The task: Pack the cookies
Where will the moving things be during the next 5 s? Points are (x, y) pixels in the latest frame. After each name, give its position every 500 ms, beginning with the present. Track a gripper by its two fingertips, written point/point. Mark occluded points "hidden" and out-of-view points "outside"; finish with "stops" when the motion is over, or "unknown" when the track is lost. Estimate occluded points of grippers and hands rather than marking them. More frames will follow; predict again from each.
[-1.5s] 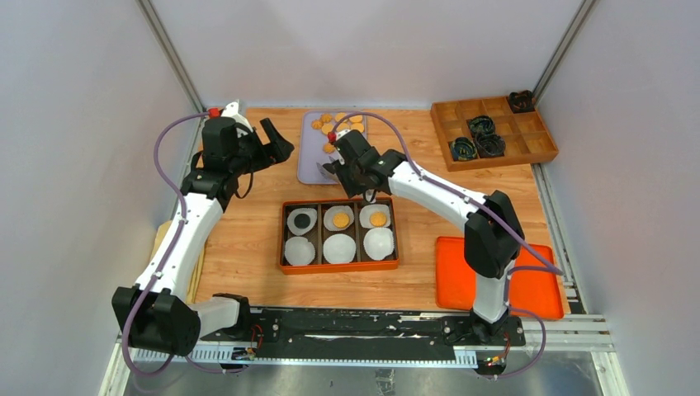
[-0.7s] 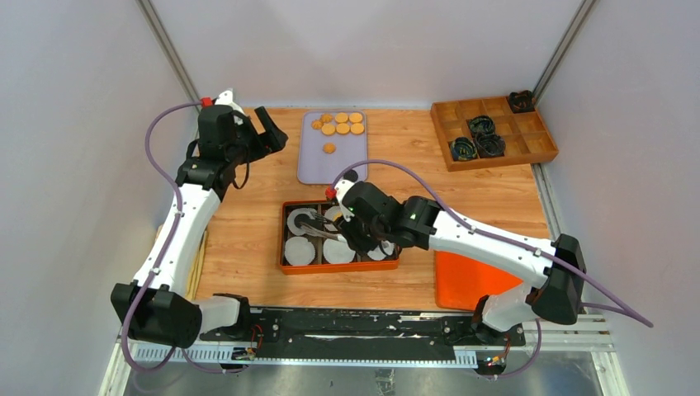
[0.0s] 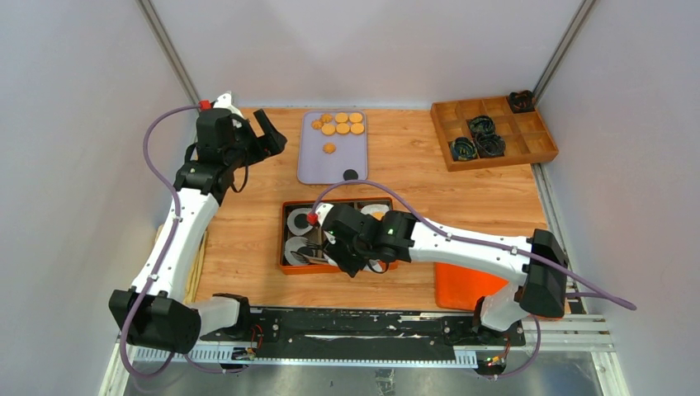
metal tongs: (331, 259) (334, 241) (336, 222) (353, 188) (358, 187) (363, 192) (363, 191) (362, 190) stops
robot's right gripper: (342, 268)/(350, 257) (335, 262)/(344, 249) (338, 245)/(349, 233) (360, 188)/(373, 180) (362, 193)/(375, 186) (367, 203)/(379, 197) (368, 196)/(378, 191) (364, 195)/(376, 189) (364, 196)/(376, 190) (367, 197)/(378, 192) (364, 186)/(375, 182)

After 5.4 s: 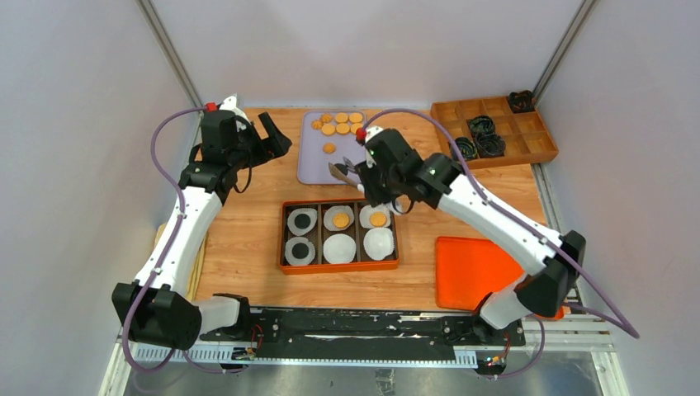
metal tongs: (364, 185) (363, 246) (364, 255) (359, 236) (351, 199) (343, 163) (344, 161) (345, 161) (370, 190) (398, 221) (409, 252)
black cookie: (341, 168) (338, 233) (341, 242) (341, 247) stops
golden cookie: (329, 148) (329, 148) (329, 148) (329, 148) (329, 148) (329, 148) (329, 148) (329, 148) (352, 169) (377, 192) (384, 230)
robot's right gripper: (367, 197)/(378, 191) (367, 256)/(377, 246) (371, 265)/(381, 255) (372, 262)/(382, 252) (365, 208)/(377, 200) (347, 169)/(360, 162) (347, 170)/(359, 164) (346, 171)/(353, 167) (367, 165)/(376, 161) (406, 228)/(415, 223) (417, 267)/(426, 262)

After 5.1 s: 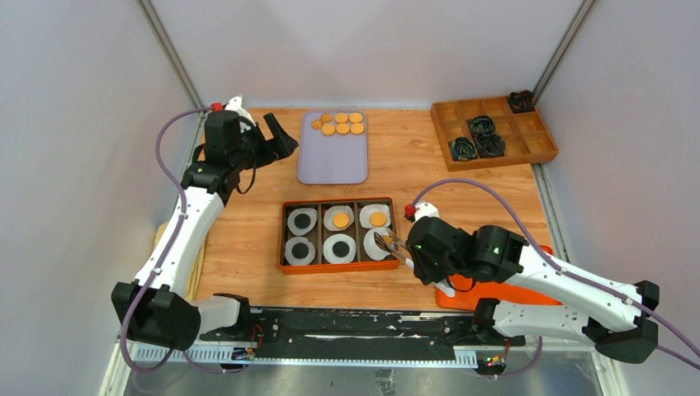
metal tongs: (411, 260) (410, 260) (407, 250) (406, 194) (409, 155) (405, 149) (401, 145) stops
golden cookie: (387, 240) (387, 241) (378, 254) stops
robot's left gripper: (270, 152)/(297, 142) (270, 152)/(297, 142) (270, 152)/(297, 142) (271, 152)/(297, 142) (267, 151)/(294, 142) (269, 152)/(296, 143) (269, 154)/(296, 145) (270, 154)/(297, 145) (276, 155)/(305, 148) (300, 161)/(330, 161) (304, 169)/(334, 171)
robot's right gripper: (418, 271)/(427, 266) (416, 271)/(427, 265) (412, 267)/(423, 261) (408, 204)/(419, 200) (409, 163)/(419, 161) (398, 148)/(406, 147) (397, 153)/(408, 151) (393, 153)/(416, 150) (411, 148)/(437, 146) (428, 226)/(454, 224) (429, 263)/(447, 262)

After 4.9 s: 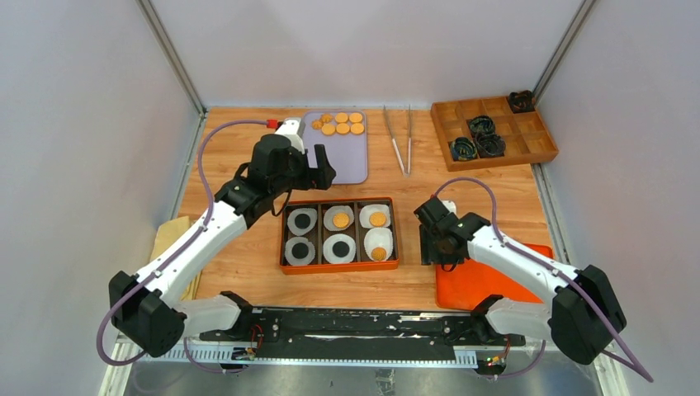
orange lid: (499, 278) (498, 276) (477, 244) (451, 200) (435, 158) (416, 151) (415, 151) (427, 169) (412, 186) (400, 190) (399, 187)
robot's left gripper: (305, 170)/(335, 172) (303, 169)/(333, 170) (302, 169)/(332, 170) (304, 166)/(334, 167) (314, 150)/(343, 151) (317, 146)/(341, 148) (317, 146)/(330, 147) (326, 119)/(355, 125) (357, 125)/(377, 136) (370, 156)/(382, 162) (380, 163)/(387, 163)
robot's right gripper: (429, 262)/(447, 261) (436, 271)/(437, 271) (424, 240)/(424, 240) (417, 200)/(417, 200) (409, 166)/(409, 166) (394, 163)/(394, 163) (398, 156)/(398, 156) (410, 171)/(410, 171) (401, 206)/(401, 206) (388, 214)/(388, 214) (380, 213)/(380, 213)

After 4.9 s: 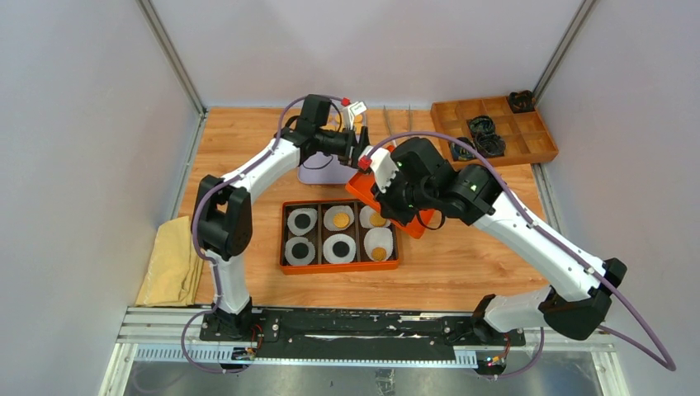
orange lid: (396, 190) (409, 176) (377, 200) (359, 182) (350, 164) (347, 160) (346, 163) (345, 158) (360, 148) (390, 142) (394, 127)
robot's left gripper: (374, 168)/(384, 170) (383, 164)/(386, 164) (366, 168)/(370, 168) (350, 150)/(356, 150) (335, 142)/(340, 140) (331, 139)/(336, 137) (329, 139)/(334, 136) (321, 139)/(330, 135) (292, 89)/(321, 79) (267, 122)/(297, 116) (261, 118)/(296, 115)
robot's right gripper: (383, 212)/(383, 212) (379, 214)/(379, 214) (382, 196)/(406, 169) (388, 193)/(415, 169) (374, 201)/(400, 177) (341, 219)/(362, 191) (337, 205)/(351, 189) (350, 191)/(353, 188) (373, 183)/(376, 180) (404, 155)/(406, 155) (426, 133)/(426, 135)

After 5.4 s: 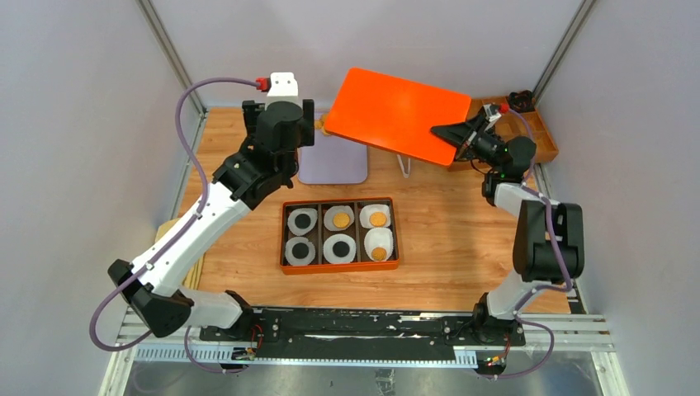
orange lid: (397, 116) (371, 153) (343, 197) (335, 215) (335, 219) (333, 229) (333, 233) stops
robot's left gripper: (262, 120)/(300, 119) (258, 147)/(292, 145) (254, 165)/(288, 161) (255, 179)/(288, 176) (257, 182)/(290, 179) (258, 182)/(291, 179) (260, 184)/(293, 181) (259, 185)/(291, 183) (250, 192)/(282, 187) (266, 214)/(266, 214) (262, 248)/(262, 247)
robot's right gripper: (432, 128)/(431, 129) (412, 145)/(411, 147) (364, 202)/(364, 204) (366, 215)/(367, 216) (364, 222)/(365, 223) (365, 229)/(366, 230) (364, 228)/(376, 238) (376, 226)/(395, 234) (389, 224)/(411, 231) (423, 215)/(423, 215) (420, 230)/(420, 230)

